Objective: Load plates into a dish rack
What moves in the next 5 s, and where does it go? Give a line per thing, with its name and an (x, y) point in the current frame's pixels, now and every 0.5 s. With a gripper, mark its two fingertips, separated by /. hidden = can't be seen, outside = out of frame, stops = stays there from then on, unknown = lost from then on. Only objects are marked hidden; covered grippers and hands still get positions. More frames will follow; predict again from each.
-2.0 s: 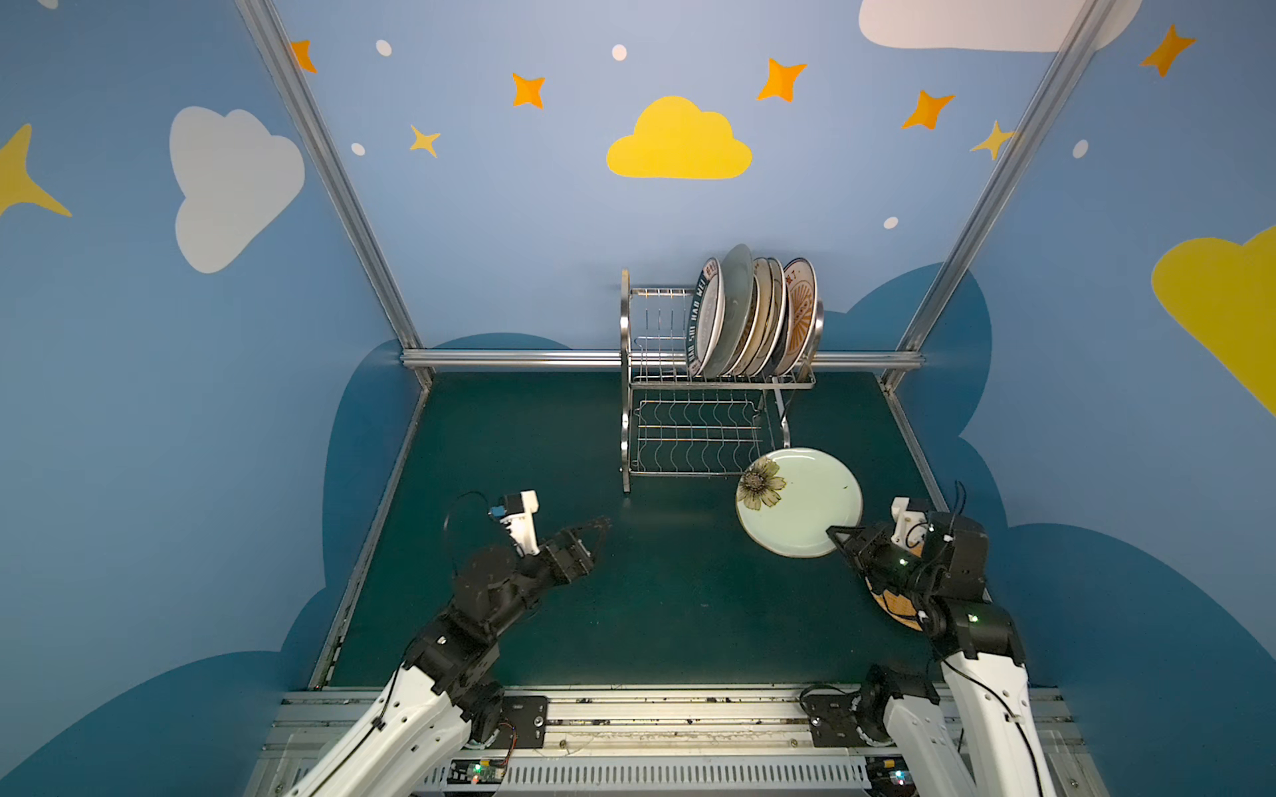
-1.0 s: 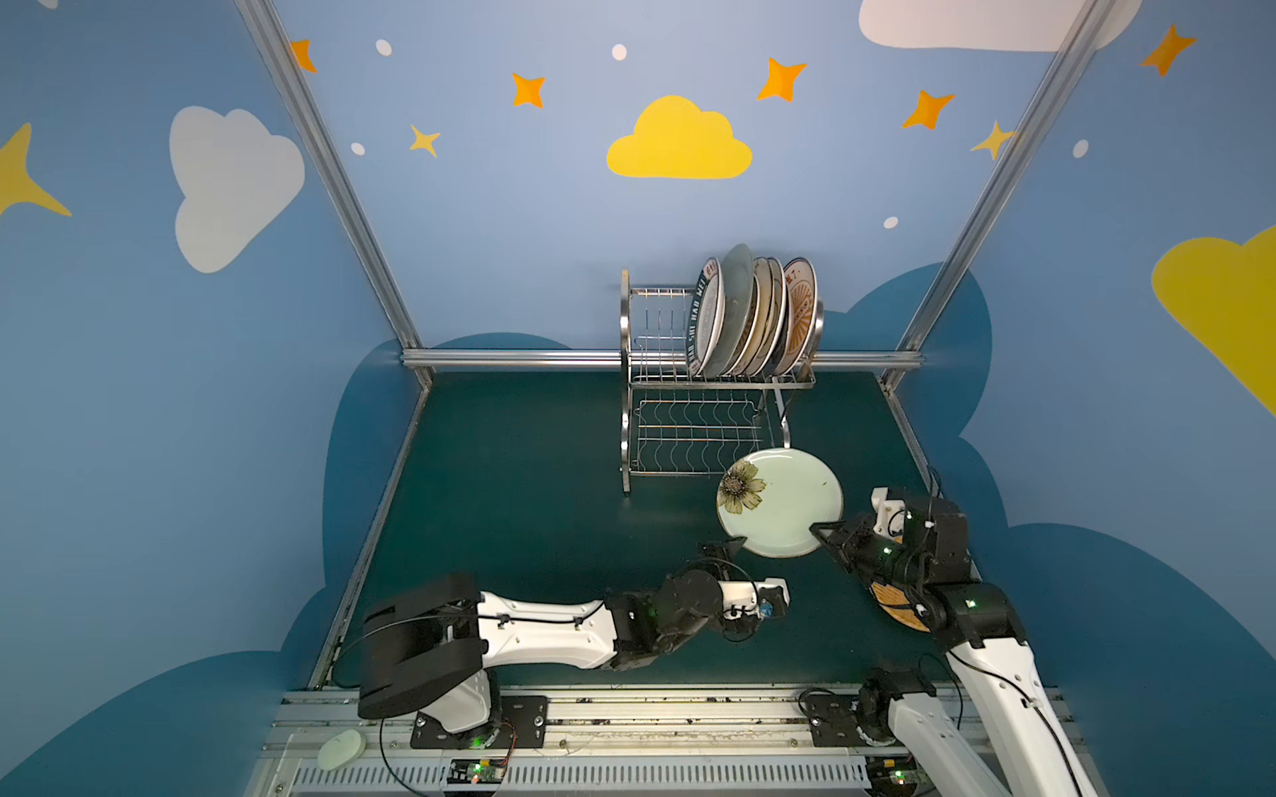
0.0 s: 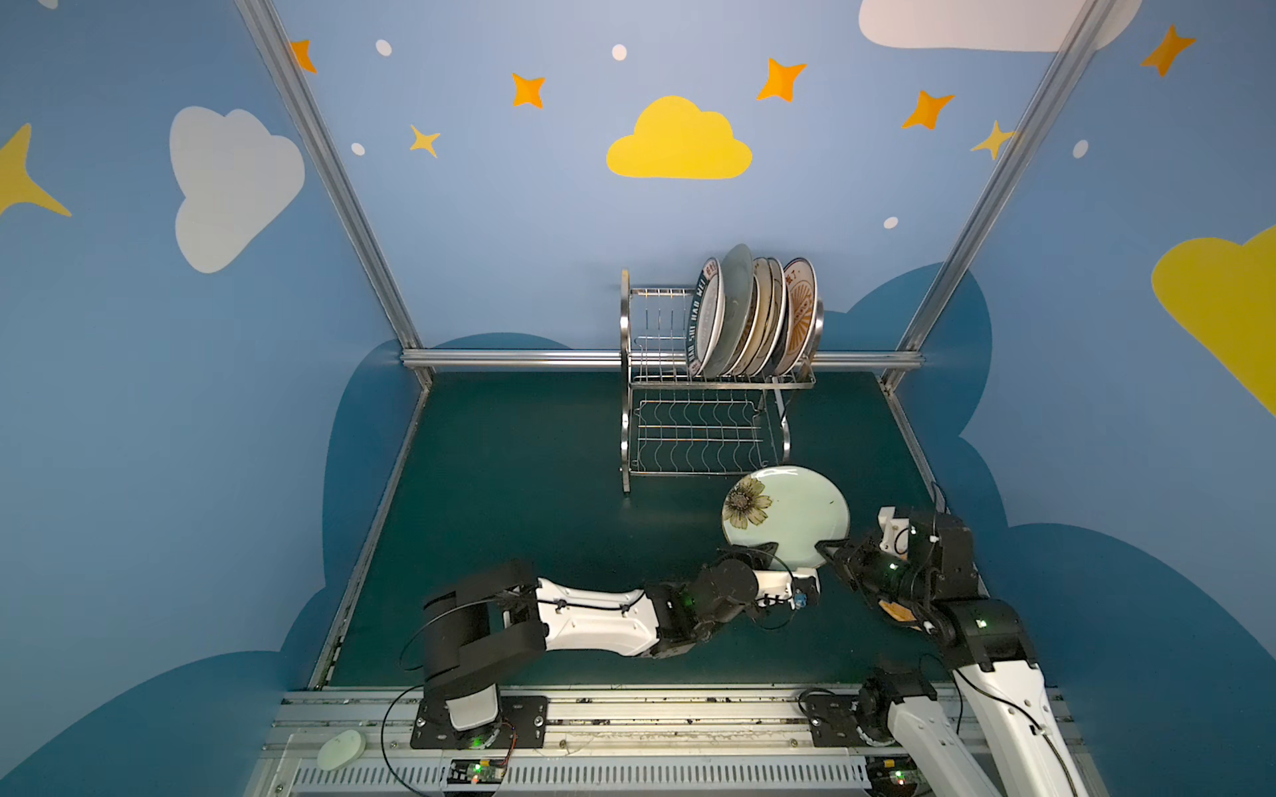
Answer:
pale green flower plate: (786, 518) (786, 532) (746, 539) (719, 525) (679, 494) (671, 413) (673, 333) (685, 298) (693, 293) (686, 301) (685, 307)
left gripper: (778, 546)/(770, 558) (780, 558)/(774, 564) (731, 558)/(729, 564) (692, 549)/(688, 549) (666, 522)/(658, 518) (674, 441)/(663, 439) (684, 346)/(672, 346) (703, 289)/(690, 289) (711, 274)/(697, 274) (708, 279)/(690, 279) (706, 284)/(689, 284)
right gripper: (815, 544)/(823, 554) (817, 548)/(825, 560) (810, 499)/(816, 526) (808, 478)/(819, 502) (791, 508)/(803, 535) (796, 520)/(778, 540) (802, 524)/(778, 553) (800, 524)/(775, 556) stops

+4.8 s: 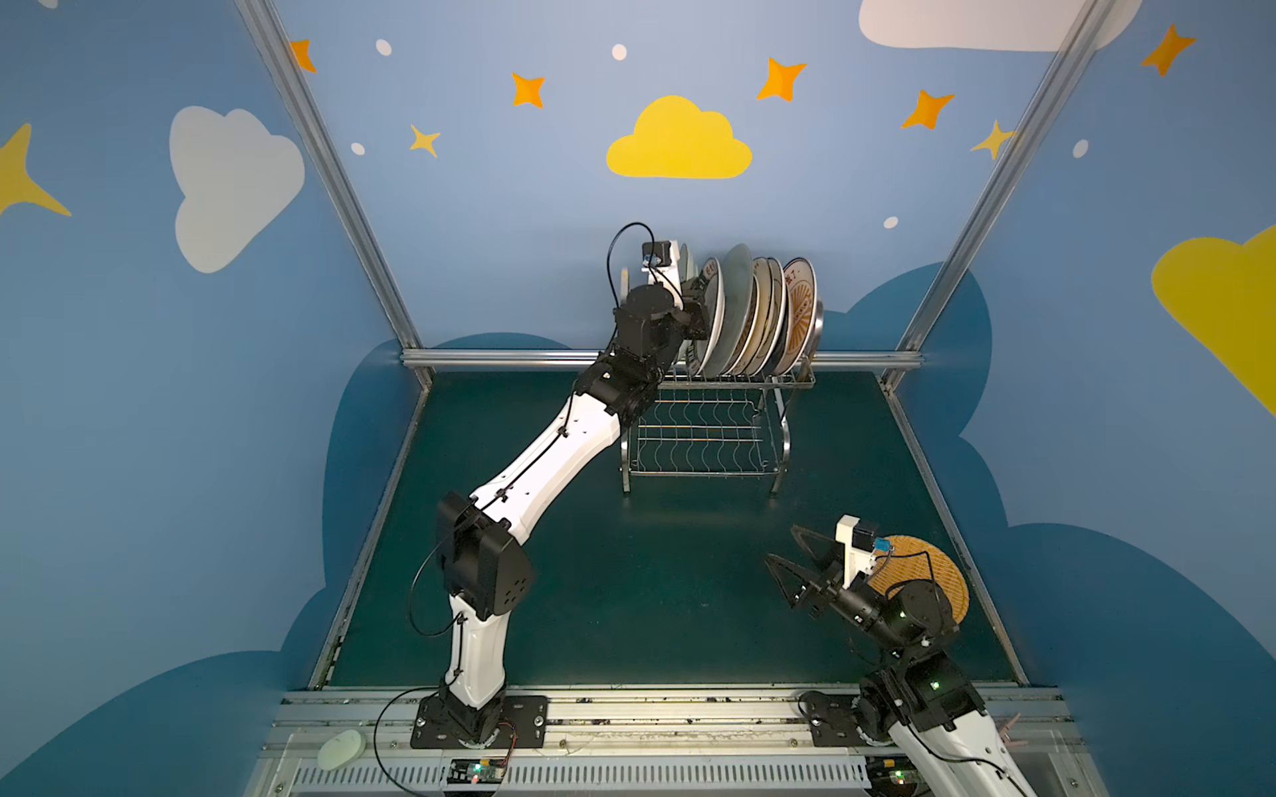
orange woven plate: (917, 584) (917, 584) (917, 584) (917, 584) (917, 584) (917, 584) (917, 584) (917, 584) (914, 578) (908, 569) (902, 560)
left gripper: (708, 281)/(690, 281) (702, 290)/(686, 289) (698, 298)/(684, 296) (703, 297)/(685, 297) (706, 289)/(682, 289) (701, 280)/(668, 283) (646, 362)/(601, 365) (595, 496)/(546, 492) (585, 550)/(535, 542) stops
right gripper: (792, 526)/(766, 556) (790, 527)/(764, 556) (790, 528)/(763, 556) (788, 528)/(762, 556) (788, 528)/(760, 556) (788, 528)/(760, 556) (789, 528)/(760, 554) (802, 516)/(790, 546) (827, 517)/(828, 548) (855, 531)/(858, 557) (884, 546)/(889, 566)

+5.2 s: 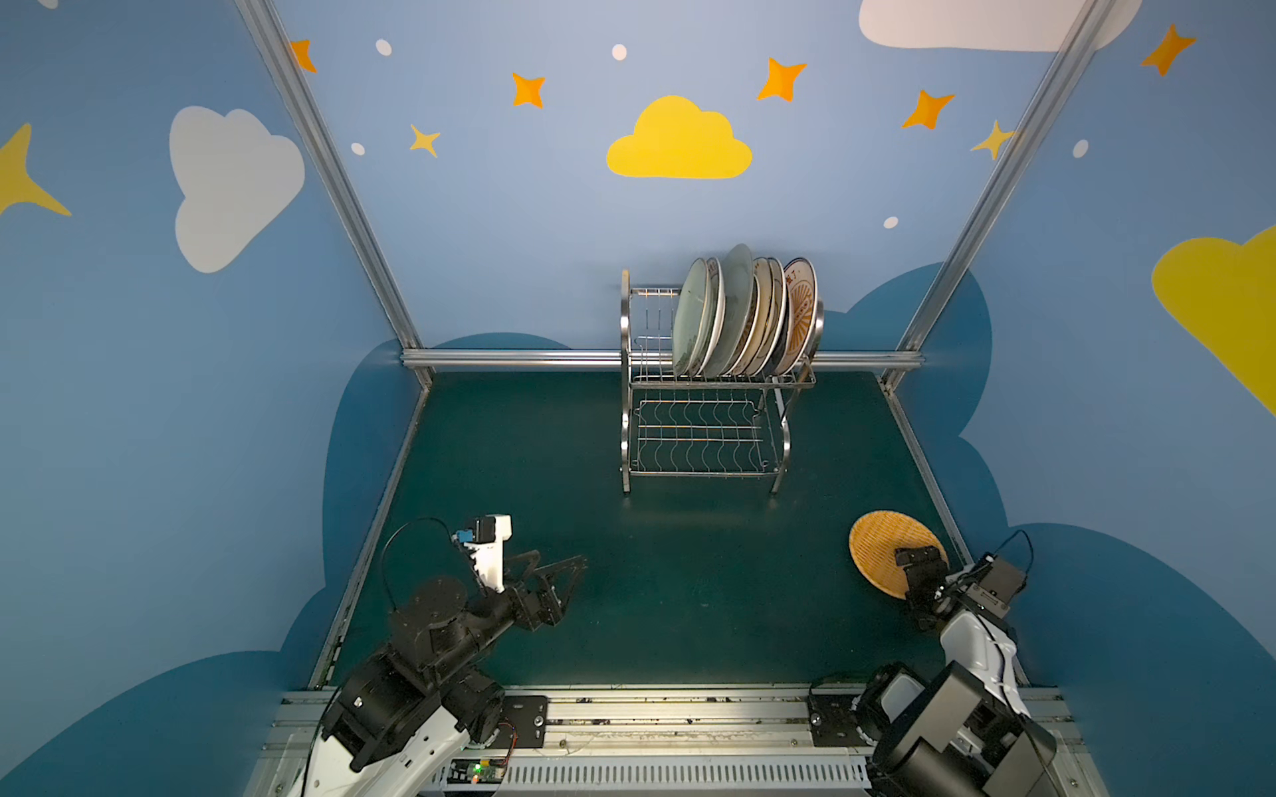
orange woven plate: (899, 556) (890, 537) (881, 518) (881, 518) (879, 514) (885, 507) (885, 484) (843, 480) (825, 490) (820, 501) (815, 508)
left gripper: (586, 558)/(538, 552) (585, 557)/(537, 551) (584, 556)/(536, 550) (582, 554)/(532, 550) (580, 552)/(530, 550) (579, 549)/(531, 548) (586, 536)/(542, 538) (704, 532)/(676, 538) (746, 522)/(726, 544) (788, 531)/(772, 550) (805, 532)/(793, 551)
right gripper: (895, 552)/(901, 570) (886, 543)/(893, 565) (877, 534)/(885, 560) (881, 534)/(889, 562) (883, 540)/(891, 554) (890, 533)/(896, 543) (891, 516)/(897, 526) (855, 514)/(861, 526) (841, 522)/(847, 534) (837, 533)/(843, 543) (833, 535)/(839, 547)

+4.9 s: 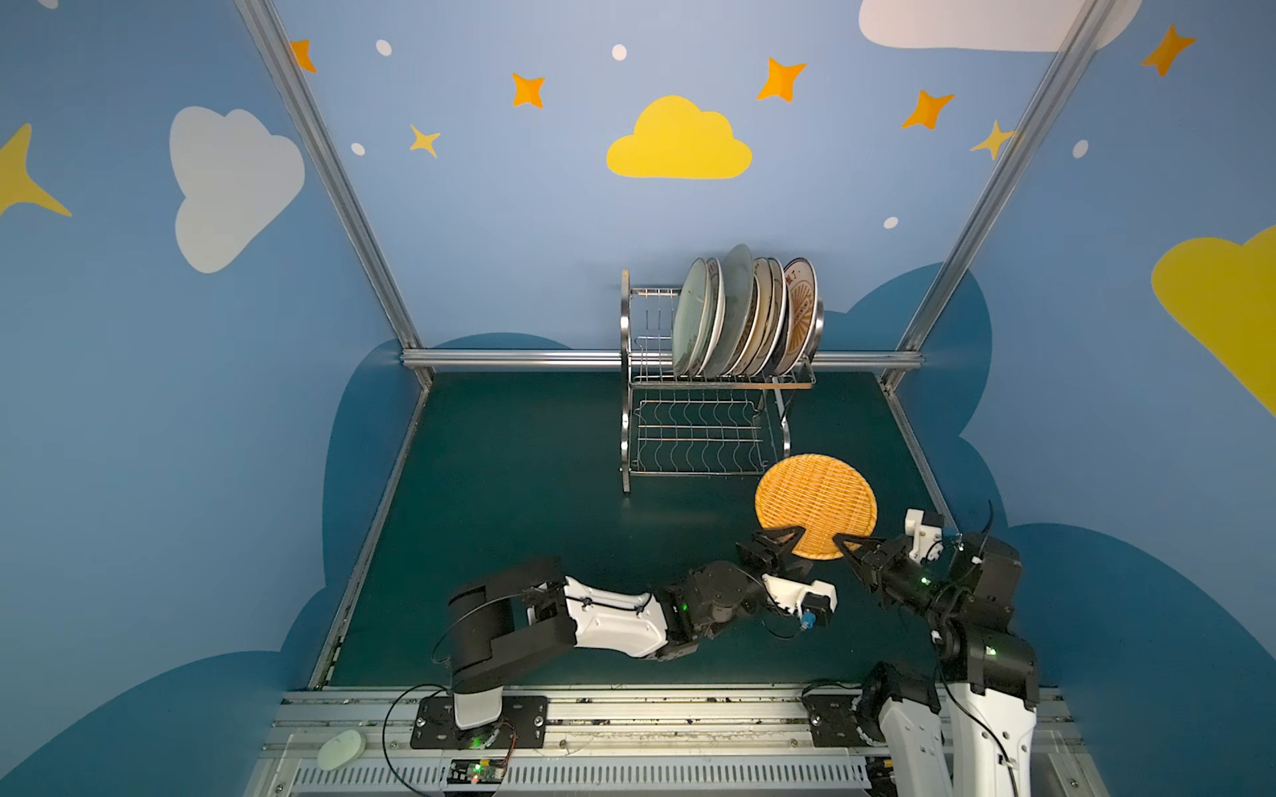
orange woven plate: (815, 506) (811, 514) (768, 536) (626, 359) (668, 303) (670, 301) (672, 313) (676, 321) stops
left gripper: (803, 528)/(790, 550) (813, 546)/(805, 556) (772, 566)/(764, 572) (632, 379)/(620, 379) (680, 309)/(668, 307) (684, 295)/(672, 295) (686, 309)/(674, 307) (694, 307)/(674, 307) (696, 299)/(668, 297) (639, 345)/(598, 350) (586, 394)/(534, 407)
right gripper: (833, 536)/(839, 546) (831, 532)/(839, 552) (841, 476)/(851, 502) (823, 498)/(820, 512) (819, 522)/(801, 536) (817, 538)/(800, 550) (819, 542)/(800, 554) (821, 546)/(801, 558) (821, 546)/(801, 556) (826, 501)/(820, 522) (832, 479)/(833, 507)

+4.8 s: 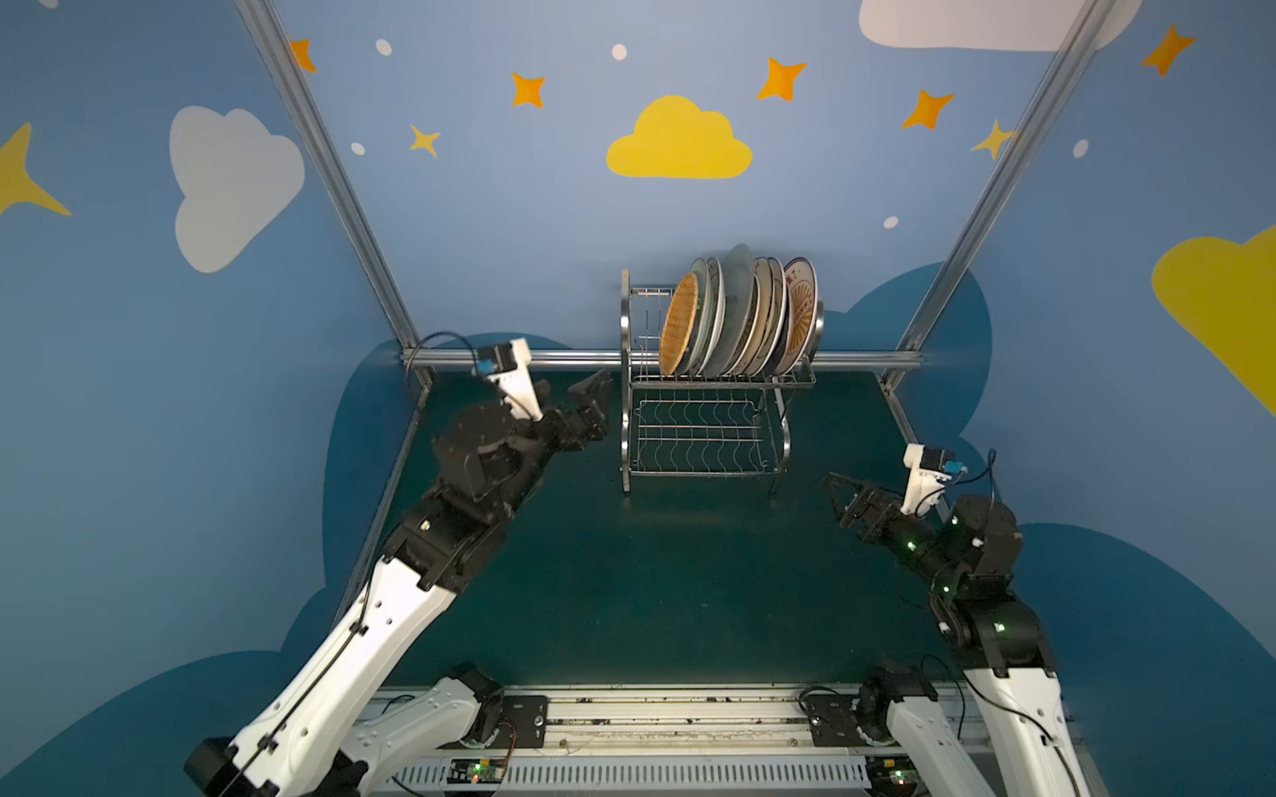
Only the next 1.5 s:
left gripper: (604, 373)/(556, 383) (558, 426)/(501, 445) (512, 479)/(446, 508) (524, 492)/(455, 510)
right gripper: (829, 474)/(831, 502) (837, 487)/(836, 514) (844, 500)/(840, 526) (815, 496)/(815, 524)

